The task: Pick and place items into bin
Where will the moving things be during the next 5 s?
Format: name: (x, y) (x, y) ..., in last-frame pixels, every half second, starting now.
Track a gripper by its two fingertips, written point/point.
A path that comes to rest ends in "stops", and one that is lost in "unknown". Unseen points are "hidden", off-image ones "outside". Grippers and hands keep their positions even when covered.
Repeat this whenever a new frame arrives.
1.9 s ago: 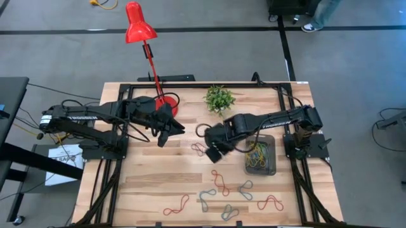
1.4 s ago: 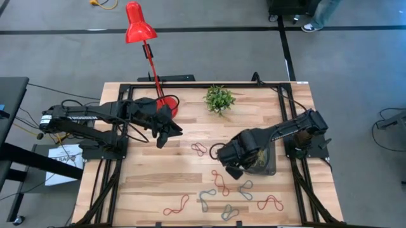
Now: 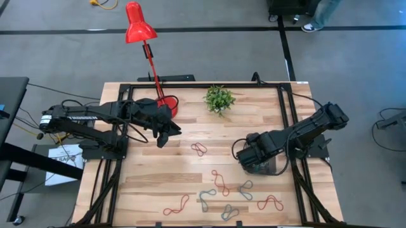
robot's left gripper: (181, 130)/(181, 133) (181, 130)/(181, 133) (175, 140)/(175, 143) (178, 155)/(178, 158) (171, 138)/(172, 142) (161, 120)/(163, 123) stops
robot's right gripper: (258, 159)/(260, 158) (255, 162)/(260, 160) (236, 156)/(240, 153) (208, 145)/(211, 142) (197, 151)/(200, 148) (197, 149)/(200, 146) (197, 151)/(200, 149) (200, 156)/(200, 156) (244, 151)/(244, 151) (262, 159)/(262, 159) (264, 166)/(264, 166)

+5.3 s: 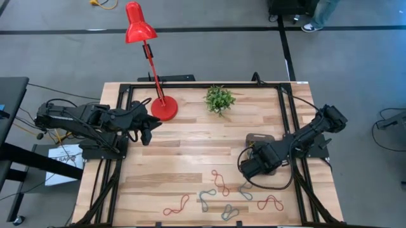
robot's right gripper: (262, 167)/(265, 167) (257, 165)/(261, 164) (237, 167)/(240, 165) (220, 174)/(222, 172) (217, 177)/(220, 175) (214, 174)/(216, 172) (210, 168)/(213, 166) (209, 167)/(210, 167) (205, 162)/(205, 162) (216, 153)/(217, 153) (235, 150)/(235, 150)

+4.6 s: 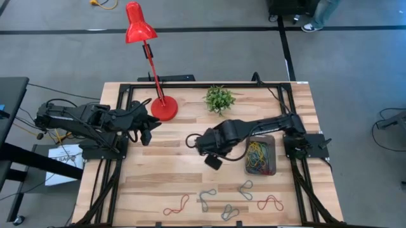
robot's right gripper: (222, 151)/(222, 151) (237, 150)/(237, 150) (268, 157)/(268, 157) (261, 165)/(264, 164) (255, 169)/(259, 167) (250, 174)/(253, 171) (267, 195)/(270, 192) (272, 196)/(275, 194) (276, 202)/(279, 200) (271, 201)/(274, 199) (269, 202)/(270, 201)

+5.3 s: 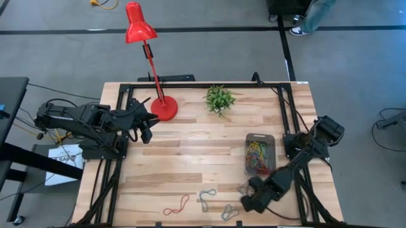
red rubber band: (265, 169) hidden (265, 169) (265, 169) (265, 169) (265, 169) hidden hidden hidden hidden (258, 179)
robot's right gripper: (257, 205)/(257, 205) (226, 198)/(226, 198) (224, 168)/(224, 168) (257, 148)/(257, 148) (254, 154)/(255, 153) (245, 158)/(249, 156) (228, 180)/(229, 176) (237, 196)/(239, 192) (240, 193)/(242, 190) (238, 190)/(238, 190) (242, 180)/(242, 180)

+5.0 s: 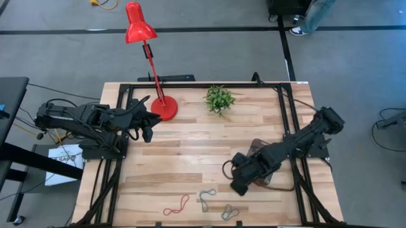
robot's left gripper: (160, 116)/(162, 119) (160, 116)/(162, 119) (160, 115)/(162, 118) (160, 116)/(162, 119) (160, 116)/(162, 119) (160, 116)/(162, 119) (161, 117)/(162, 120) (169, 136)/(170, 140) (182, 175)/(182, 179) (186, 191)/(186, 195) (186, 192)/(186, 196)
robot's right gripper: (242, 180)/(242, 180) (263, 167)/(263, 167) (243, 175)/(243, 175) (252, 159)/(252, 159) (250, 163)/(250, 163) (251, 166)/(253, 164) (239, 166)/(244, 163) (214, 159)/(217, 157) (203, 146)/(206, 142) (203, 141)/(205, 137) (203, 141)/(205, 137)

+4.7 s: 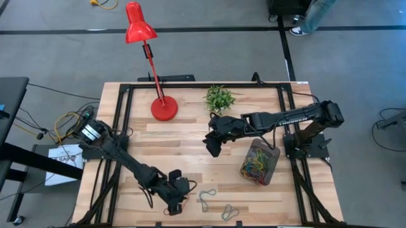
red rubber band: (177, 206) (177, 206) (176, 206) (175, 203) hidden (189, 149) (192, 141) hidden hidden hidden hidden
robot's left gripper: (187, 195)/(187, 199) (186, 191)/(186, 194) (183, 192)/(183, 195) (184, 193)/(184, 193) (184, 165)/(184, 165) (189, 137)/(189, 137) (193, 128)/(193, 128) (193, 127)/(193, 127) (192, 123)/(193, 125) stops
robot's right gripper: (203, 141)/(205, 137) (203, 141)/(205, 137) (202, 140)/(205, 137) (201, 136)/(204, 132) (203, 139)/(205, 135) (197, 143)/(197, 138) (192, 137)/(193, 132) (194, 129)/(194, 128) (195, 129)/(195, 128) (211, 133)/(211, 133) (241, 143)/(241, 143)

